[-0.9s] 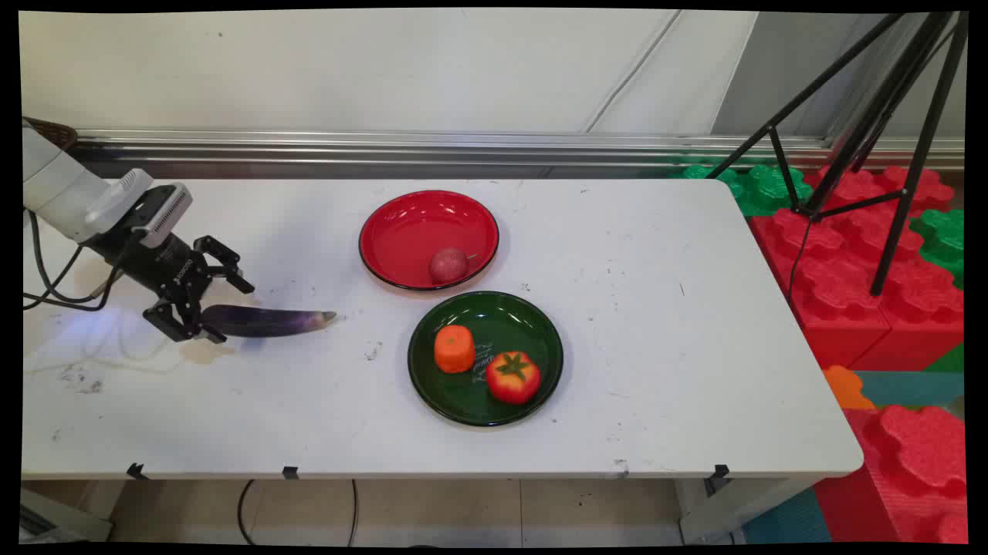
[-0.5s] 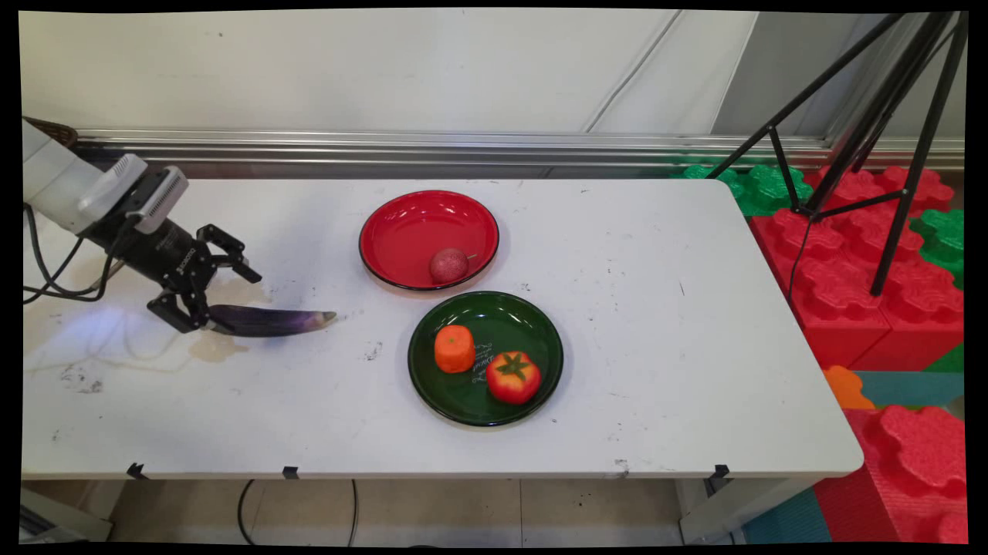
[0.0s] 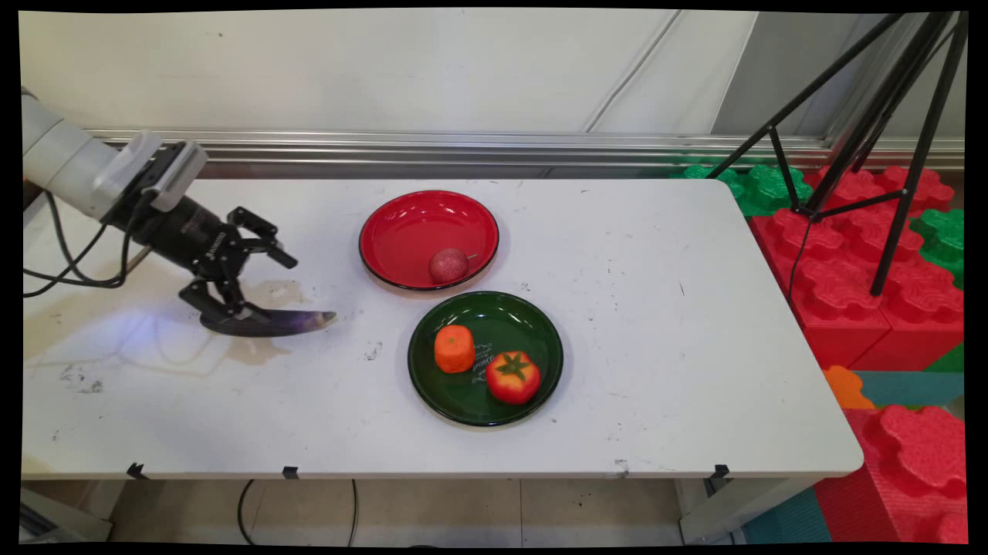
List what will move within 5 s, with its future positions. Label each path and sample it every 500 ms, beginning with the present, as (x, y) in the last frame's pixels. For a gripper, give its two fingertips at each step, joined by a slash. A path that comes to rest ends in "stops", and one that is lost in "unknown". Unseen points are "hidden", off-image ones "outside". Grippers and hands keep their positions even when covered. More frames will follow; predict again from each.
orange toy fruit: (454, 348) (454, 348) (454, 348) (454, 348) (454, 348) (454, 348) (455, 344) (457, 335) (458, 326) (428, 304) (394, 280)
black robot gripper: (269, 321)/(293, 264) (319, 322)/(342, 264) (362, 339)/(383, 283) (398, 354)/(415, 299) (423, 361)/(436, 308) (438, 366)/(452, 314) (446, 363)/(458, 314) (451, 353)/(460, 312) (456, 342)/(461, 309) (426, 320)/(432, 287) (391, 295)/(398, 262)

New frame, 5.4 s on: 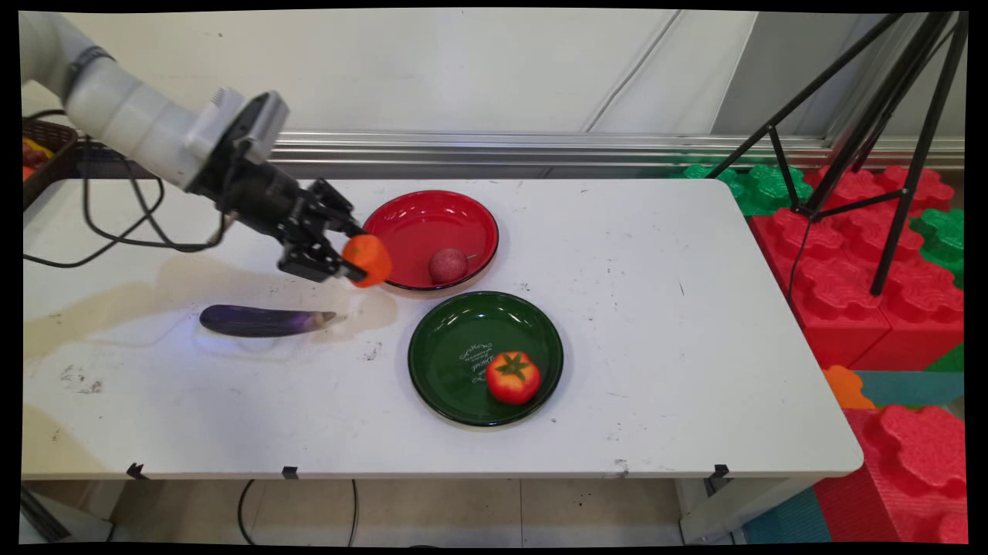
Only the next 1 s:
orange toy fruit: (366, 261) (325, 247) (307, 244)
black robot gripper: (363, 276)/(370, 242) (321, 261)/(329, 230) (305, 258)/(313, 230)

